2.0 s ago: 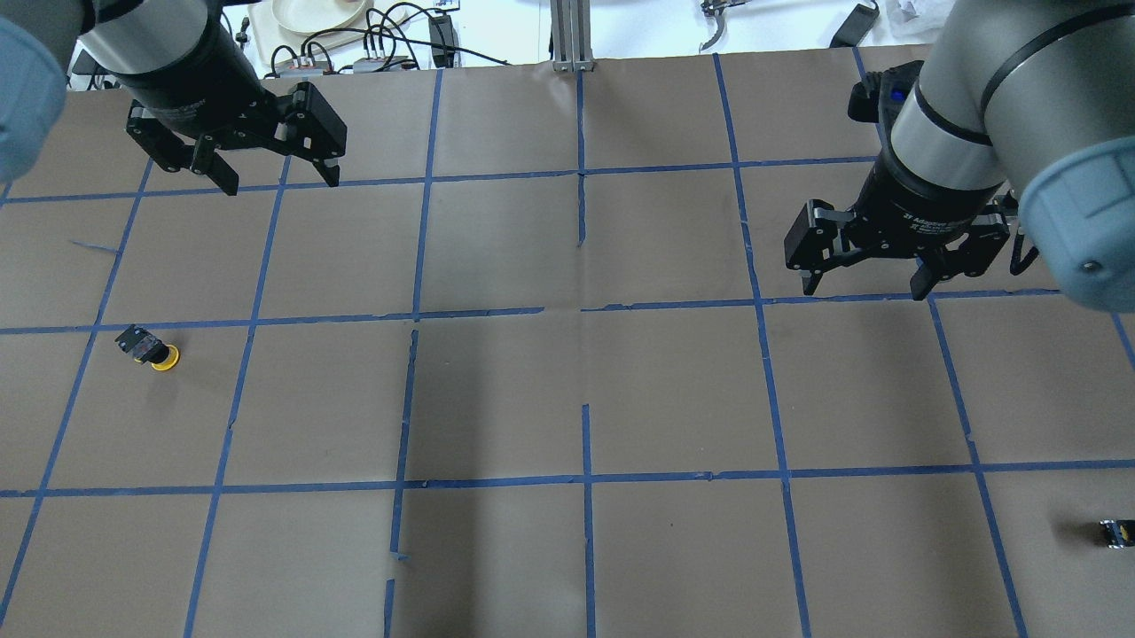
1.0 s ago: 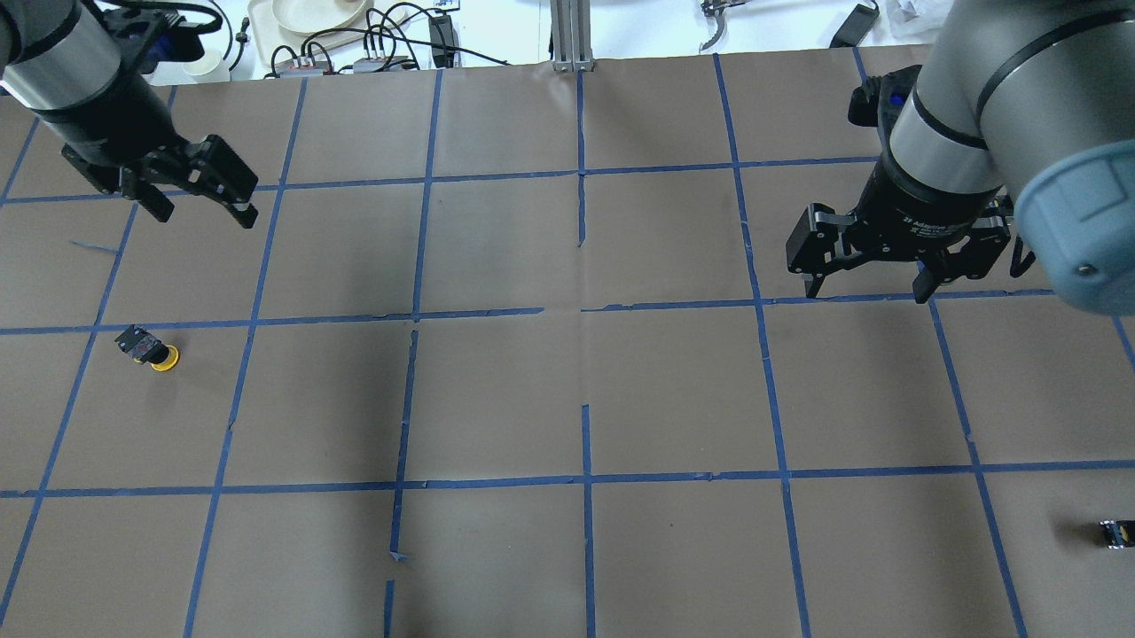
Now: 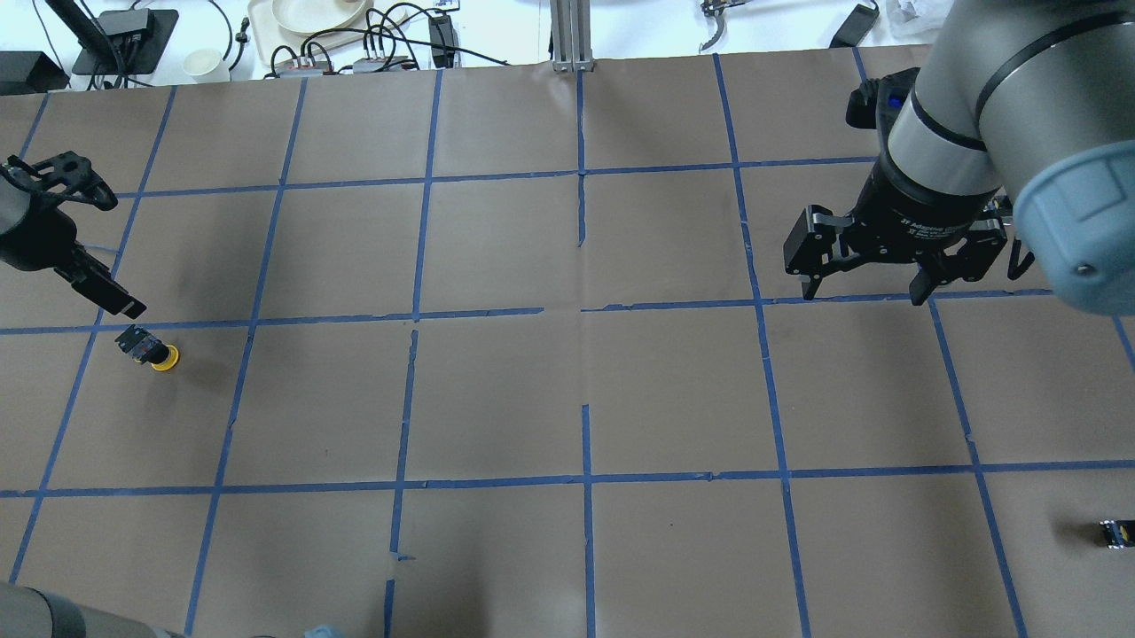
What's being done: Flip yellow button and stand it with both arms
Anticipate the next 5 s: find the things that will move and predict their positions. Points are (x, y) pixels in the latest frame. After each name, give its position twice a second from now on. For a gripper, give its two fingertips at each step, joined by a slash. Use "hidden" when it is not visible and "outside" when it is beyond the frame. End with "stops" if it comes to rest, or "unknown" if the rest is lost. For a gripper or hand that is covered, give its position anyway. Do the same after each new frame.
yellow push button: (149, 349) (149, 349) (149, 349) (153, 336) (260, 304) (377, 269) (460, 231) (542, 192) (590, 170) stops
robot's left gripper: (97, 272)/(133, 307) (119, 316)/(154, 352) (127, 325)/(157, 358) (136, 326)/(149, 339) (214, 290)/(227, 300) (386, 260)/(400, 259) (531, 219)/(544, 204) (575, 183)/(582, 160) (578, 172)/(583, 147) stops
robot's right gripper: (809, 290)/(908, 296) (810, 290)/(909, 296) (810, 290)/(909, 296) (808, 289)/(907, 296) (794, 276)/(892, 290) (728, 225)/(807, 281) (703, 160)/(753, 247) (675, 126)/(708, 227) (638, 112)/(663, 220) (611, 115)/(635, 226) (611, 123)/(631, 224)

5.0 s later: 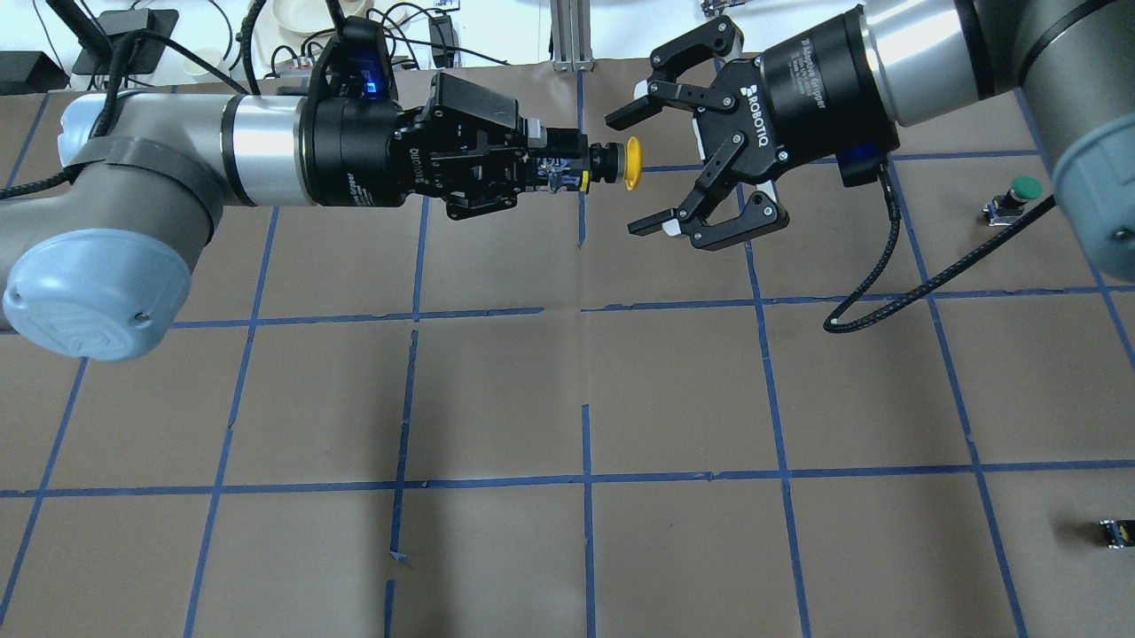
yellow push button: (589, 167) (594, 171) (637, 174) (691, 184) (873, 268) (989, 315) (1060, 332) (1078, 341) (1072, 348) stops
robot's left gripper: (577, 171)/(582, 146) (577, 171)/(582, 147) (569, 184)/(579, 138) (501, 214)/(531, 161) (373, 234)/(434, 216) (263, 205)/(344, 214) (248, 185)/(332, 199) (231, 189)/(318, 186) (218, 191)/(310, 181) (220, 195)/(309, 185) (214, 187)/(305, 177)
robot's right gripper: (611, 122)/(632, 225) (607, 152)/(616, 202) (615, 146)/(624, 194) (706, 160)/(719, 203) (870, 234)/(900, 262) (996, 298)/(1035, 303) (1049, 306)/(1087, 303) (1069, 320)/(1106, 315) (1060, 326)/(1097, 321) (1054, 324)/(1091, 321) (1043, 320)/(1125, 315)

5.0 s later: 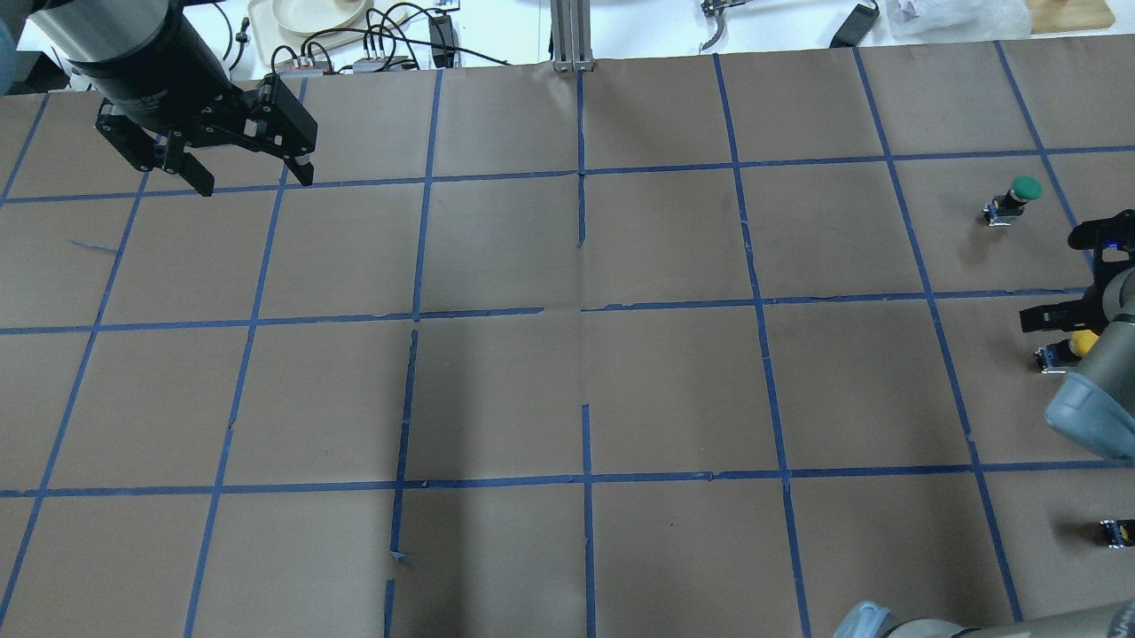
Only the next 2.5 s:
robot's right gripper: (1043, 321)/(1123, 315) (1054, 310)/outside (1062, 264)/outside (1027, 242)/outside (870, 268)/(978, 284) (814, 312)/(921, 327)

